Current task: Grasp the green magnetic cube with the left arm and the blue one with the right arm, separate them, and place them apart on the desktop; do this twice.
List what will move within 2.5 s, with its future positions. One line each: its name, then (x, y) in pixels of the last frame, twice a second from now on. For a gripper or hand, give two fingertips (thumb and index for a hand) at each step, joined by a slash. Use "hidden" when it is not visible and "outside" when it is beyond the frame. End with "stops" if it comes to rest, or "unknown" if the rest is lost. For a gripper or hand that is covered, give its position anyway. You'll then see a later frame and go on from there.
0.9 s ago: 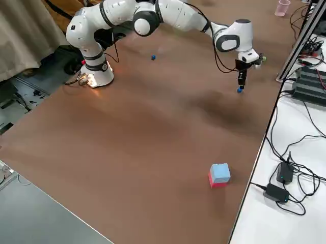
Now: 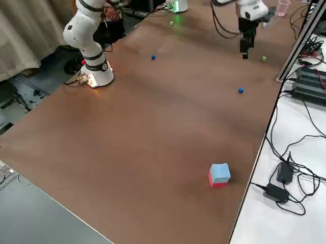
black robot gripper: (245, 58)/(252, 47) (197, 28)/(207, 19) (189, 36)/(198, 26) (186, 37)/(195, 27) (184, 38)/(193, 27) (182, 38)/(191, 27)
human hand: (119, 15)/(117, 20) (113, 9)/(114, 13) (118, 9)/(120, 13) (118, 13)/(120, 17) (117, 18)/(117, 22) (116, 22)/(114, 27)

